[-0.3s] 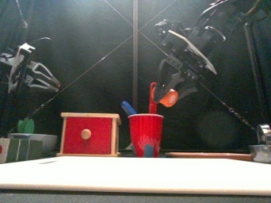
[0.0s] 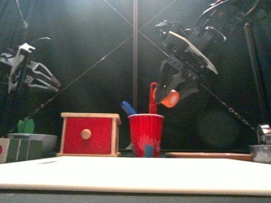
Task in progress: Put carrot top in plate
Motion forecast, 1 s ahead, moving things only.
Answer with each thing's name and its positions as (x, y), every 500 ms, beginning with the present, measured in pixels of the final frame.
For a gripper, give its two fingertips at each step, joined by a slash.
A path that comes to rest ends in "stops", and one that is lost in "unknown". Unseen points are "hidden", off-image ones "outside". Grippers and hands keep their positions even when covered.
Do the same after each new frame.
orange carrot top: (170, 99) (194, 114) (204, 147)
right gripper: (158, 103)/(176, 100) (184, 118)/(198, 115) (195, 152)/(208, 150)

